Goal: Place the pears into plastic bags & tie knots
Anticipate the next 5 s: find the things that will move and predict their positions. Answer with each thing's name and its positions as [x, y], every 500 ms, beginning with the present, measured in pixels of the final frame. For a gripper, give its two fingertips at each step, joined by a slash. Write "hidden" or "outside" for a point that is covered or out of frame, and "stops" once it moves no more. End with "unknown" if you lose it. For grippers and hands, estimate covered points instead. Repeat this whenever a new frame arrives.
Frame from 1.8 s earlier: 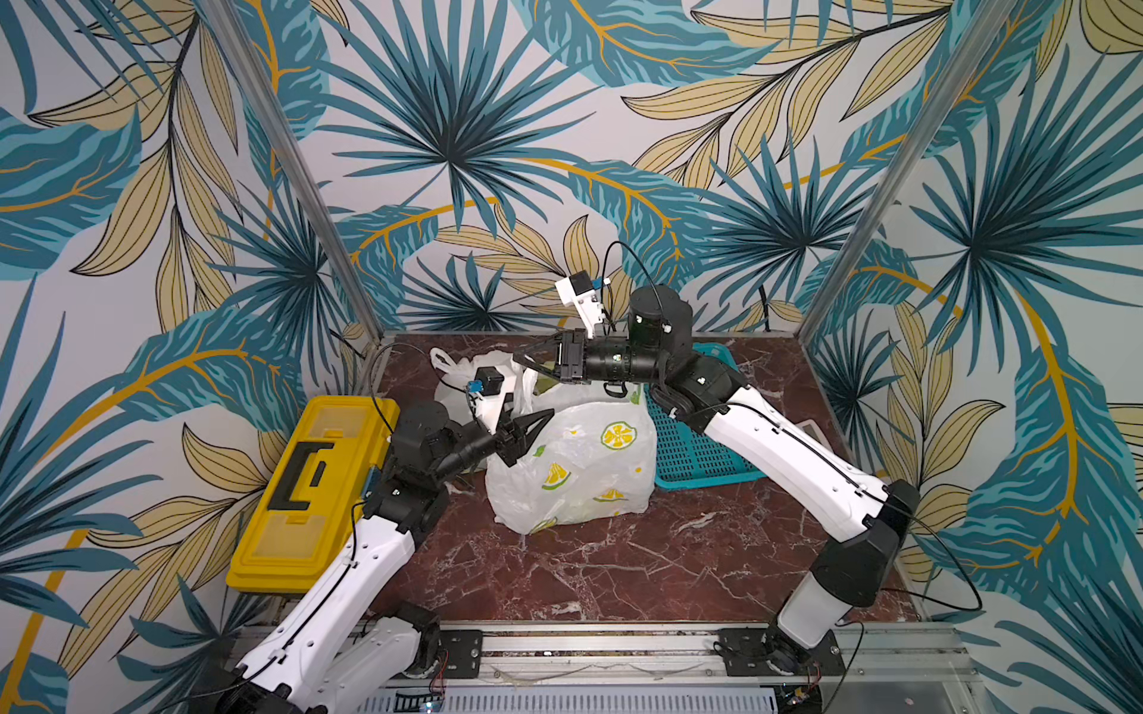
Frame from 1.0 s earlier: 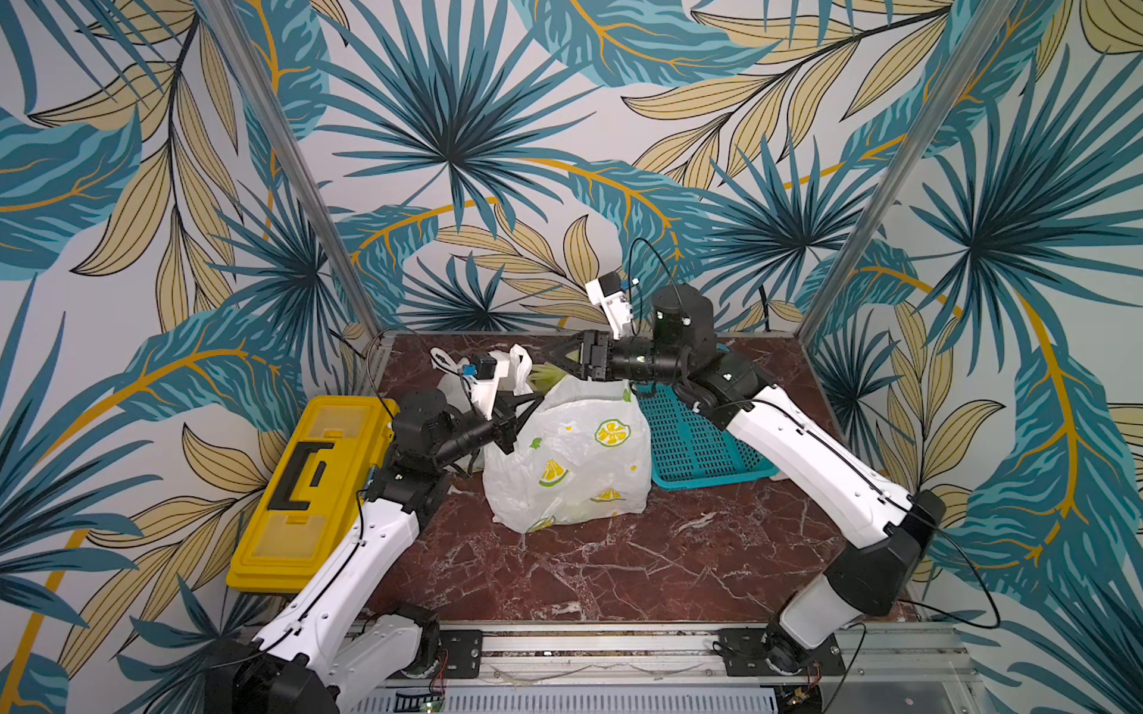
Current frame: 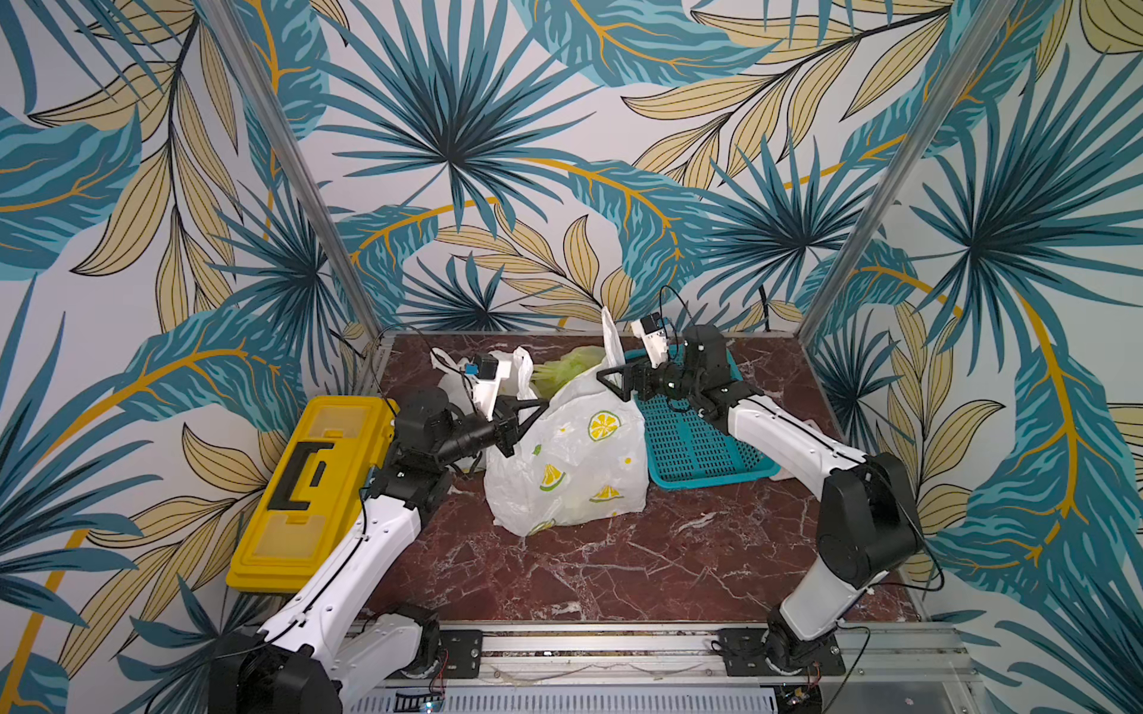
white lemon-print plastic bag: [568, 453] [567, 467] [566, 481] stops
robot's left gripper: [547, 402]/[547, 402] [541, 392]/[541, 392] [579, 433]/[581, 433] [580, 426]/[586, 435] [585, 414]/[588, 419] [580, 417]/[581, 418] [579, 416]/[581, 418] [576, 414]/[579, 416] [569, 410]/[571, 411] [568, 418]/[570, 419] [566, 419]/[574, 425]
robot's right gripper: [597, 376]/[620, 365] [604, 365]/[605, 364] [587, 418]/[587, 418] [591, 427]/[591, 426] [588, 433]/[589, 429] [596, 388]/[614, 383] [585, 367]/[590, 368] [587, 377]/[592, 378] [584, 400]/[584, 400] [570, 430]/[570, 430] [566, 425]/[566, 425]

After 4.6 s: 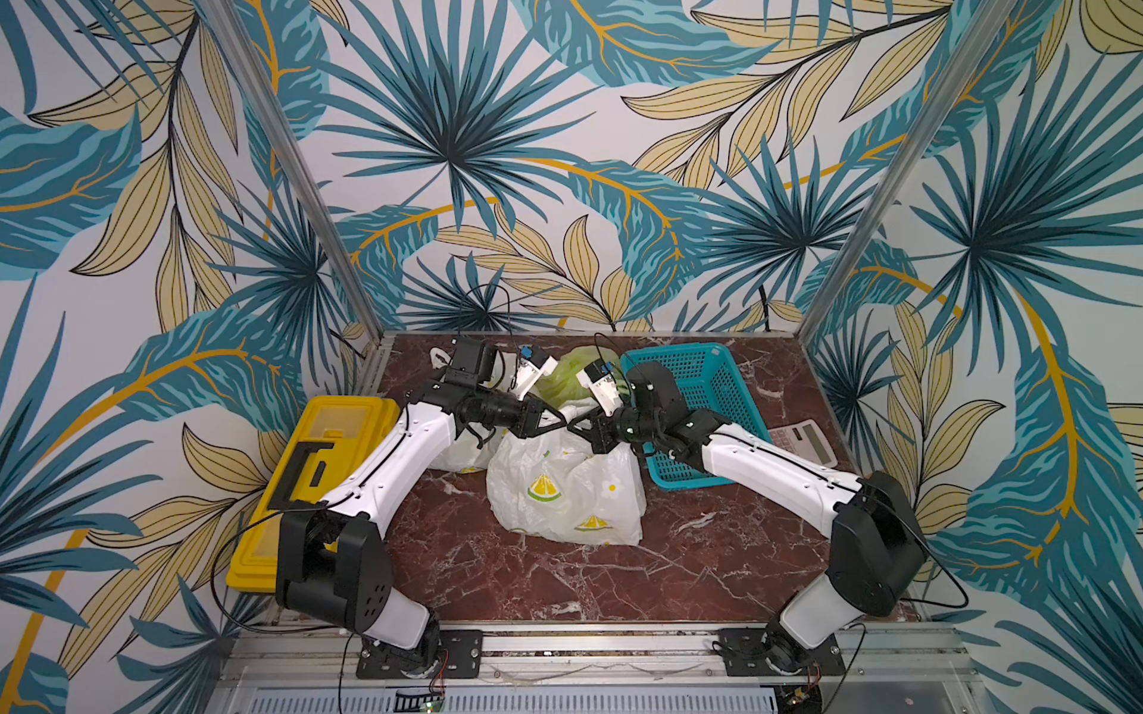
robot's left gripper: [566, 420]/[569, 422] [567, 415]/[573, 419] [563, 414]/[563, 414] [562, 411]/[562, 411] [567, 414]/[567, 414] [565, 408]/[565, 408] [559, 409]/[566, 416] [571, 428]/[578, 438] [529, 392]/[542, 404] [551, 412]/[562, 419] [521, 390]/[534, 402]
robot's right gripper: [568, 427]/[568, 427] [566, 426]/[566, 426] [568, 438]/[573, 432] [582, 420]/[600, 390] [565, 424]/[577, 400] [562, 419]/[566, 412] [565, 409]/[565, 409] [560, 395]/[560, 395] [550, 384]/[550, 383] [543, 382]/[543, 382] [543, 391]/[543, 391]

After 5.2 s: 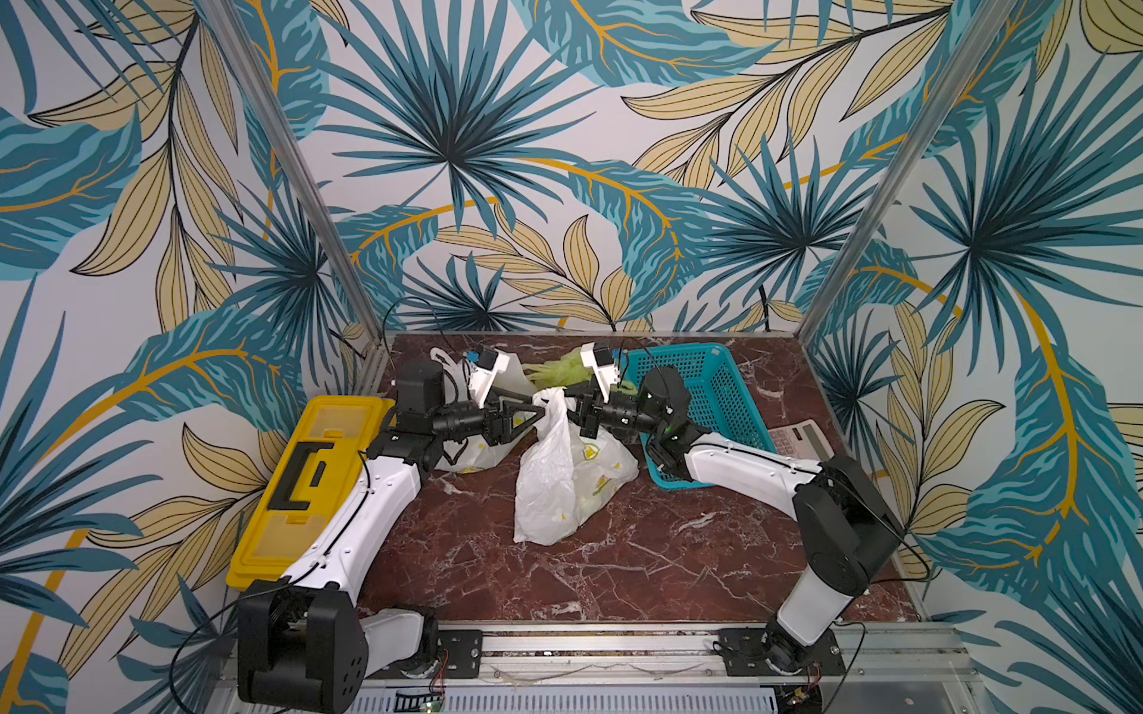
robot's right gripper: [542, 396]/[542, 396] [541, 401]/[543, 397] [570, 405]/[579, 398] [545, 438]/[560, 430] [532, 437]/[552, 429] [540, 439]/[559, 430] [524, 428]/[545, 417] [544, 428]/[545, 428] [551, 438]/[564, 431] [532, 435]/[544, 431] [572, 433]/[572, 433]

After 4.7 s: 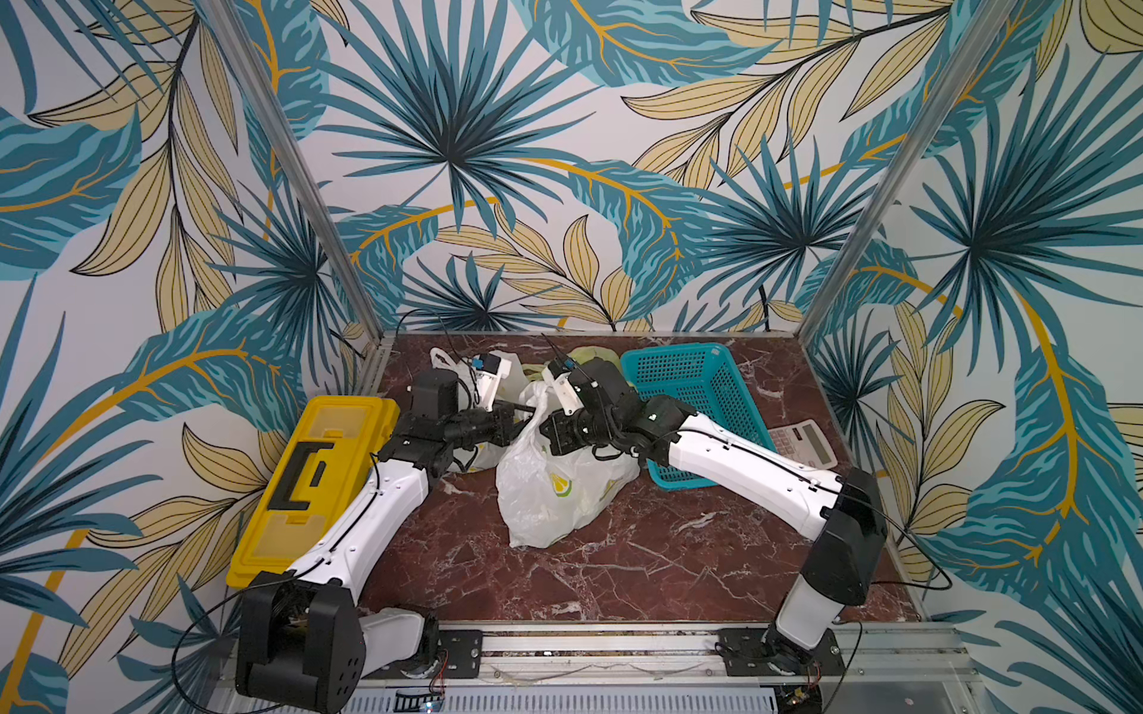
robot's left gripper: [540, 413]/[540, 413] [529, 408]/[529, 408] [519, 427]/[519, 427] [524, 421]/[524, 421] [531, 427]/[532, 428] [509, 414]/[527, 423] [535, 405]/[543, 407] [536, 409]/[536, 409] [530, 418]/[530, 418] stops
robot's right gripper: [542, 429]/[542, 429] [584, 444]/[584, 444] [605, 454]/[605, 454] [588, 451]/[611, 442] [543, 440]/[557, 437] [549, 437]/[550, 437] [546, 439]/[550, 438] [580, 459]/[589, 457] [533, 472]/[557, 466] stops

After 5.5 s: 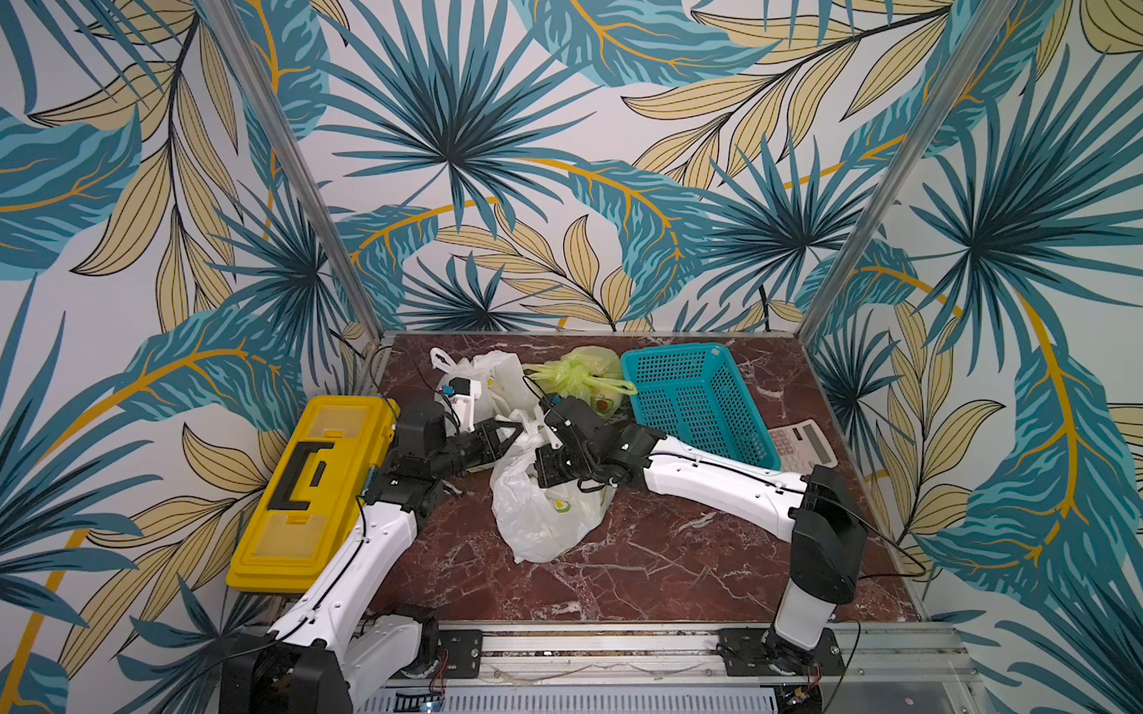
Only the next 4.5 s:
white lemon-print plastic bag: [550, 491] [563, 492] [579, 496] [579, 498] [579, 505] [569, 508] [528, 491] [514, 489] stops
robot's left gripper: [520, 426]/[520, 426] [515, 416]/[515, 416] [516, 447]/[516, 447] [513, 453]/[513, 453] [501, 437]/[517, 434] [477, 431]/[498, 430] [467, 417]/[491, 418] [462, 422]/[490, 423] [421, 443]/[460, 440] [431, 433]/[467, 434]
robot's right gripper: [536, 465]/[536, 465] [604, 467]/[604, 467] [629, 484]/[629, 484] [627, 491]/[627, 491] [607, 466]/[636, 453] [561, 502]/[569, 496] [490, 454]/[506, 447] [605, 444]/[641, 429] [718, 433]/[764, 436] [724, 426]/[769, 430]

